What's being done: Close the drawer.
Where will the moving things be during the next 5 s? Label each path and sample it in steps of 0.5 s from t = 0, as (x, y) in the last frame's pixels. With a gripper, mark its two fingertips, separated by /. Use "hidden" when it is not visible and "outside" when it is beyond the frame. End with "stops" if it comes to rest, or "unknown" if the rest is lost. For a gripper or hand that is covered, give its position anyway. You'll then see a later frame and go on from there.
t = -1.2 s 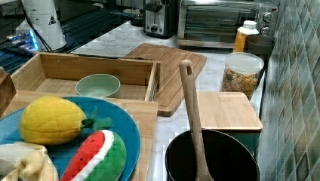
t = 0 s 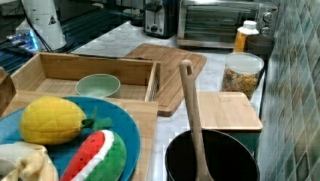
wooden drawer: (88, 81) (88, 81) (88, 81) (88, 81) (88, 81) (88, 81) (88, 81) (86, 83) (85, 85) (76, 101) (70, 111)
robot gripper: outside outside (143, 34)/(145, 32) (138, 42)/(140, 40) (131, 49)/(132, 48) (121, 54)/(122, 53) (110, 59)/(112, 58) (108, 61)/(110, 59) (106, 62)/(107, 61) (98, 79)/(99, 77) (91, 93)/(93, 91)

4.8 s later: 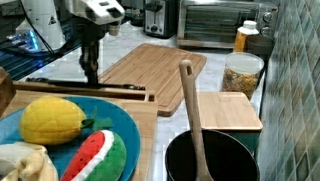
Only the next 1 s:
robot gripper: (93, 89)/(94, 87) (87, 98)/(90, 96) (86, 100)/(89, 98)

